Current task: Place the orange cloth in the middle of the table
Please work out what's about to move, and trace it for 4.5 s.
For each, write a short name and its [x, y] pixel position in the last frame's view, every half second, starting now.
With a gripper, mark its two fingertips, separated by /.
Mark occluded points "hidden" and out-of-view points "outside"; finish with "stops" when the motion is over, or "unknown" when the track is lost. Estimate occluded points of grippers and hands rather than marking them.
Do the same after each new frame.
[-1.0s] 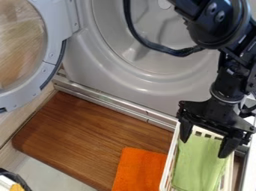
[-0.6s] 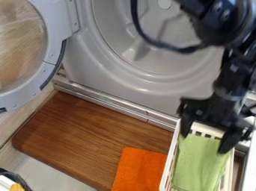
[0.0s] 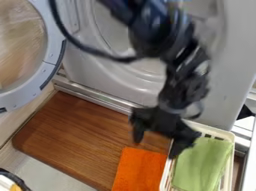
orange cloth: [145, 175] [145, 175] [145, 175] [145, 175] [145, 175] [145, 175] [145, 175] [148, 173] [132, 163] [110, 154]
white plastic basket: [199, 162] [187, 159] [184, 159] [195, 160] [212, 163] [212, 162] [212, 161] [213, 161] [216, 161] [216, 161]
green cloth: [200, 165] [191, 159] [187, 157] [196, 161] [210, 167] [210, 166] [210, 166] [212, 166] [216, 167] [216, 167]
black robot gripper: [137, 142]/[172, 158] [128, 164]/[159, 175] [124, 157]/[156, 167] [133, 143]/[169, 154] [138, 142]/[173, 153] [124, 153]/[157, 165] [127, 166]/[156, 179] [137, 164]/[164, 177] [120, 148]/[145, 161] [90, 132]/[114, 144]

